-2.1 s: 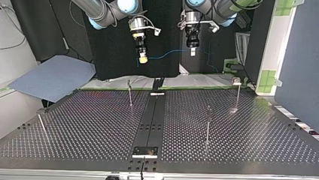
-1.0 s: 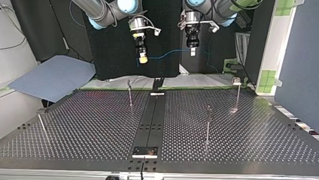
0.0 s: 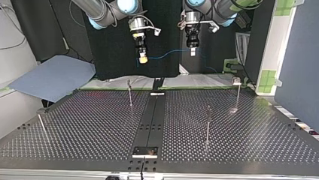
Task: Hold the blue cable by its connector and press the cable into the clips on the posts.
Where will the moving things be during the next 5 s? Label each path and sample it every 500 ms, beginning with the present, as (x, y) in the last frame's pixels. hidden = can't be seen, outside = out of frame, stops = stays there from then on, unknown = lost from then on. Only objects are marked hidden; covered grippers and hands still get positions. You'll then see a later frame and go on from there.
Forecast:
blue cable: (186, 58) (186, 58) (186, 58) (186, 58) (187, 57) (187, 54) (187, 54) (188, 54) (189, 57) (191, 62) (192, 67)
robot's left gripper: (193, 55) (193, 55) (193, 55) (193, 55) (194, 54) (195, 51) (195, 51) (195, 51) (198, 53) (202, 61) (207, 72)
robot's right gripper: (144, 59) (144, 59) (144, 59) (144, 59) (145, 56) (145, 53) (145, 53) (145, 53) (149, 62) (152, 66) (155, 70)

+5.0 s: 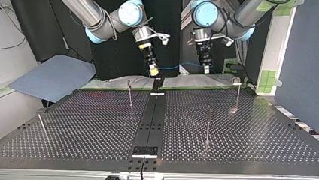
blue cable: (192, 67) (194, 74) (196, 80) (199, 85) (201, 90) (203, 95) (205, 98) (207, 101) (208, 103) (209, 106) (209, 106)
robot's left gripper: (207, 72) (213, 78) (219, 85) (218, 91) (218, 99) (216, 105) (220, 110) (222, 113) (224, 119) (225, 127) (229, 131)
robot's right gripper: (155, 70) (159, 80) (160, 87) (158, 94) (158, 98) (159, 106) (161, 109) (161, 111) (161, 112) (156, 116) (150, 121)

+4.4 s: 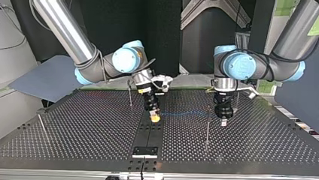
blue cable: (209, 105) (209, 106) (209, 107) (209, 107) (209, 107) (207, 104) (206, 102) (203, 102) stops
robot's left gripper: (224, 125) (229, 130) (230, 133) (232, 131) (231, 125) (228, 114) (225, 106) (221, 106) (215, 106) stops
robot's right gripper: (156, 115) (151, 121) (149, 123) (147, 123) stops

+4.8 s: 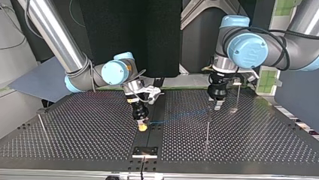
robot's left gripper: (215, 104) (215, 106) (205, 107) (196, 110) (198, 120) (195, 123) stops

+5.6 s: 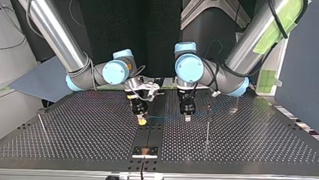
blue cable: (203, 101) (201, 98) (200, 96) (197, 94) (195, 92) (195, 91) (195, 90) (193, 90) (190, 91) (187, 92) (185, 93)
robot's left gripper: (189, 120) (179, 111) (174, 101) (169, 94) (161, 88) (154, 82) (153, 77) (151, 74) (149, 72) (145, 76) (142, 77)
robot's right gripper: (144, 118) (139, 105) (134, 96) (128, 91) (123, 85) (125, 75) (124, 66) (118, 69) (115, 71) (113, 73) (109, 75)

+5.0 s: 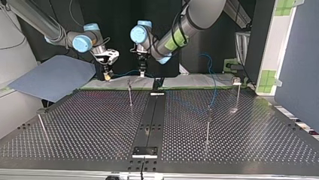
blue cable: (185, 93) (185, 94) (184, 96) (183, 97) (182, 98) (182, 99) (182, 100) (181, 102) stops
robot's left gripper: (142, 77) (139, 77) (138, 78) (137, 82) (137, 86) (139, 89) (139, 93) (140, 99) (142, 102) (144, 101) (143, 95)
robot's right gripper: (109, 75) (105, 79) (105, 82) (104, 83) (103, 85) (105, 84) (103, 87) (102, 90) (100, 93) stops

